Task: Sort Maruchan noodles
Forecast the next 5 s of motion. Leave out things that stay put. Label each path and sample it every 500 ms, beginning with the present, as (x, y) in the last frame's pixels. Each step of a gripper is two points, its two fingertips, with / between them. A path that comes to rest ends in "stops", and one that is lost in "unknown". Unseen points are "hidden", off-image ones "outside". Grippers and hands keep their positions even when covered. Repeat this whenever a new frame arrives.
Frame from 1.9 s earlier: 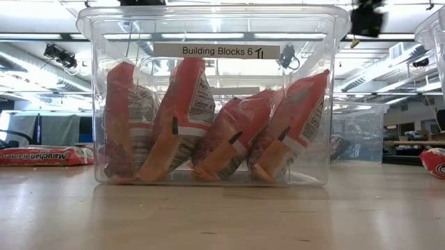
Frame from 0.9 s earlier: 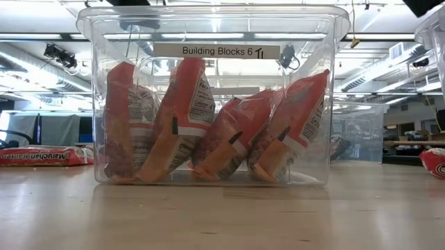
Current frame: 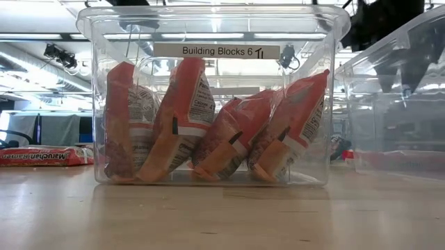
robot's left gripper: (160, 30)/(162, 24) (171, 14)/(172, 6) (174, 12)/(175, 3) (171, 18)/(173, 10) (168, 23)/(171, 16) (168, 24)/(170, 16) (168, 23)/(170, 16) (161, 18)/(163, 10) (153, 9)/outside outside outside
robot's right gripper: (409, 94)/(388, 91) (343, 57)/(352, 61) (312, 110)/(327, 111) (324, 136)/(336, 135) (324, 149)/(333, 149) (343, 126)/(343, 126) (353, 122)/(353, 122) (353, 126)/(357, 124) (290, 80)/(298, 81) (228, 99)/(235, 102) (230, 140)/(237, 143)

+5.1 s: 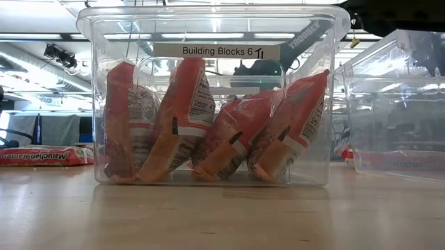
pink ramen packet: hidden hidden hidden hidden (328, 79) (330, 112) (334, 130) (336, 136) stops
robot's left gripper: outside outside outside outside outside outside outside (119, 44)/(123, 37) (88, 82)/(102, 79) (120, 124)/(133, 124) (116, 144)/(128, 147)
robot's right gripper: (230, 139)/(237, 142) (234, 151)/(242, 154) (234, 133)/(235, 133) (290, 64)/(290, 64) (332, 67)/(332, 67) (333, 114)/(333, 114) (347, 124)/(347, 124) (349, 125)/(351, 123) (337, 100)/(347, 98) (306, 63)/(316, 70) (290, 40)/(296, 49)

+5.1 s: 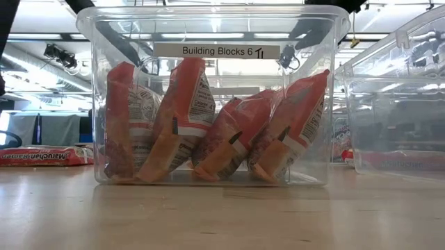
robot's left gripper: (115, 146)/(126, 149) (118, 151)/(126, 153) (136, 121)/(136, 121) (183, 76)/(183, 76) (208, 46)/(208, 46) (213, 37)/(213, 37) (216, 34)/(216, 34) (217, 33)/(217, 33) (198, 40)/(199, 40) (188, 41)/(191, 37) (187, 45)/(190, 40)
robot's right gripper: (289, 39)/(295, 48) (289, 38)/(294, 46) (288, 39)/(291, 44) (257, 32)/(261, 41) (217, 48)/(231, 57) (210, 38)/(229, 48) (214, 31)/(230, 47) (208, 50)/(219, 64) (229, 101)/(244, 115) (227, 135)/(245, 147) (217, 151)/(228, 161)

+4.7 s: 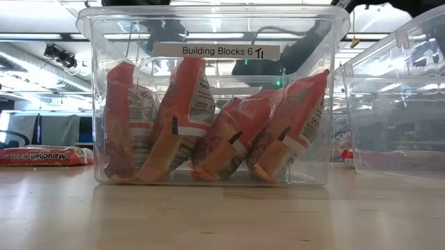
pink ramen packet: hidden hidden (235, 91) (281, 83) (327, 114) (333, 128) (334, 133) (335, 138) stops
robot's left gripper: (188, 43)/(191, 37) (187, 44)/(190, 39) (183, 44)/(186, 39) (186, 39)/(189, 34) (186, 37)/(189, 32) (178, 2)/outside (169, 5)/outside (92, 21)/(93, 9) outside outside outside
robot's right gripper: (221, 145)/(237, 158) (219, 156)/(223, 159) (239, 100)/(239, 100) (296, 64)/(297, 64) (331, 104)/(332, 104) (337, 125)/(338, 125) (333, 124)/(337, 123) (308, 59)/(312, 61) (306, 30)/(307, 34) (308, 29)/(310, 35) (312, 32)/(314, 38)

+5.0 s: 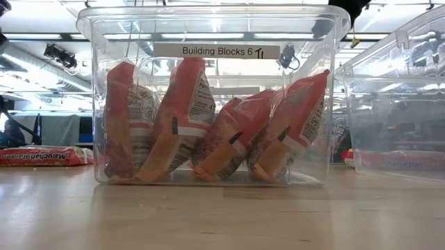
reddish-brown ramen packet: hidden hidden (31, 31) hidden hidden hidden hidden hidden (293, 56) (320, 96) (333, 132)
robot's left gripper: outside outside outside outside outside outside outside outside outside (148, 15)/outside (153, 44)/(162, 32)
robot's right gripper: (312, 32)/(314, 38) (314, 34)/(315, 39) (310, 22)/(309, 29) outside outside outside outside outside (265, 35)/(268, 42) (314, 97)/(319, 99) (310, 137)/(317, 139)

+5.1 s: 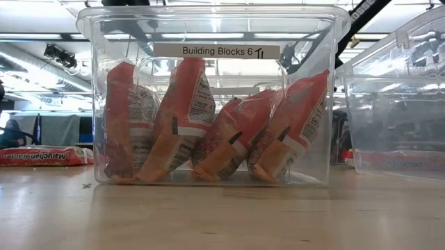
robot's left gripper: (151, 45)/(160, 33) (147, 46)/(155, 34) (144, 49)/(151, 39) (135, 41)/(141, 32) (162, 8)/outside outside outside outside stops
robot's right gripper: (309, 138)/(316, 141) (308, 134)/(320, 136) (295, 115)/(308, 121) (282, 101)/(294, 108) (320, 52)/(328, 64) (376, 101)/(392, 107) (362, 135)/(380, 140) (361, 142)/(362, 148) (366, 138)/(362, 143) (376, 153)/(368, 156) (372, 146)/(366, 148)

